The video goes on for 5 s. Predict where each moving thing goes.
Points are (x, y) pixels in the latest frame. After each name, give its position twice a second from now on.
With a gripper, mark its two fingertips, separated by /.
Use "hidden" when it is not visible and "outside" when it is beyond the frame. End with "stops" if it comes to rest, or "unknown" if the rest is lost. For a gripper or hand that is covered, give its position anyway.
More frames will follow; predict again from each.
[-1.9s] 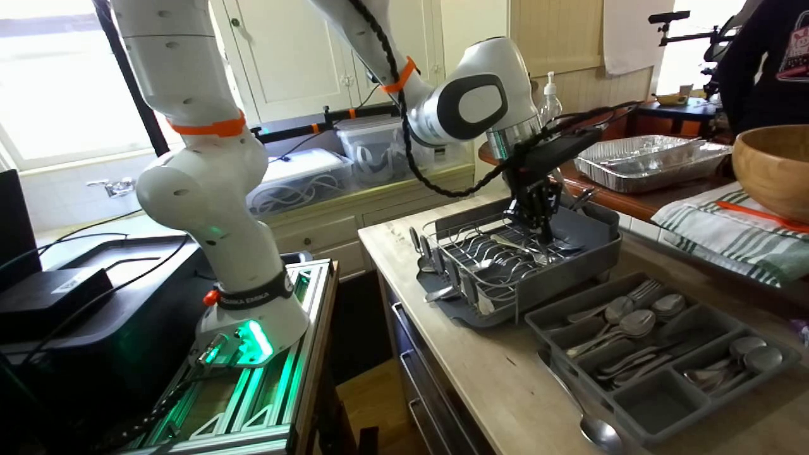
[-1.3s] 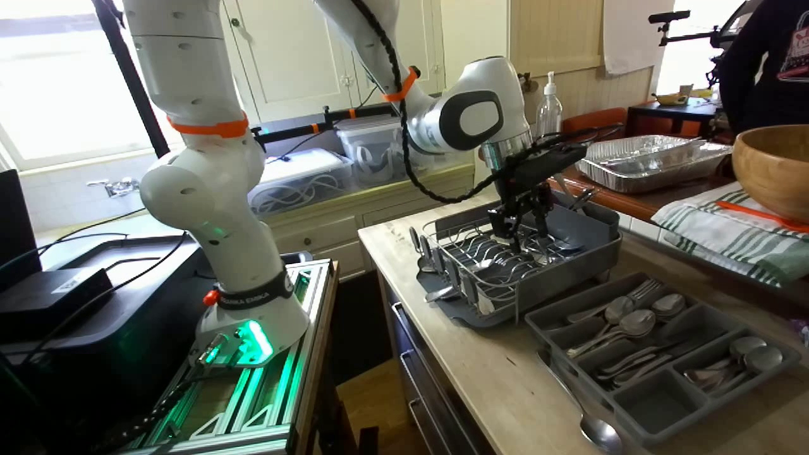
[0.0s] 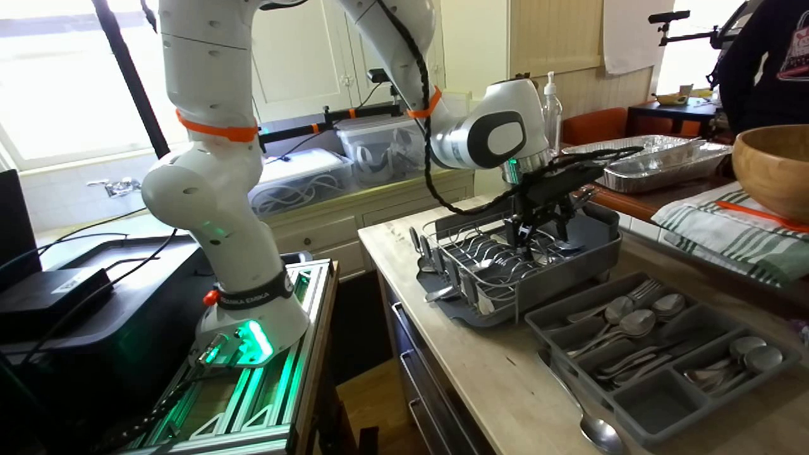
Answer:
long silver fork: (525, 250) (525, 250) (525, 250) (526, 250) (529, 249) (536, 243) (538, 231) (532, 223) (528, 221) (525, 224) (524, 230)
shiny silver fork: (541, 258) (541, 258) (541, 258) (540, 258) (541, 256) (547, 250) (548, 238) stops
gripper: (562, 241)/(531, 259) (567, 245)/(536, 263) (567, 251)/(540, 266) (560, 259)/(542, 270) (560, 263)/(550, 268) (577, 252)/(567, 259) (577, 234)/(569, 242) (573, 225)/(566, 234) (578, 223)/(572, 233) (577, 239)/(573, 248) (576, 243)/(572, 251)

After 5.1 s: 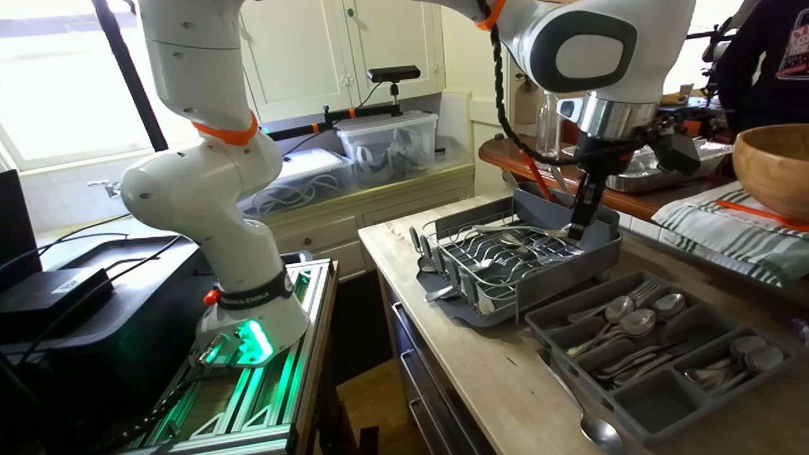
long silver fork: (523, 231) (554, 244) (595, 281) (617, 284) (617, 284) (612, 286) (597, 289) (584, 292) (571, 294) (572, 296) (565, 307)
shiny silver fork: (549, 235) (585, 248) (631, 286) (652, 282) (650, 279) (642, 278) (624, 278) (611, 283) (597, 288) (597, 291) (580, 312)
gripper: (577, 233)/(575, 241) (608, 240)/(610, 249) (674, 290)/(681, 301) (688, 278)/(698, 288) (696, 278)/(708, 289) (674, 266)/(688, 274) (653, 268)/(668, 276) (651, 274)/(665, 282) (624, 275)/(638, 281) (622, 275)/(636, 281) (575, 250)/(586, 255)

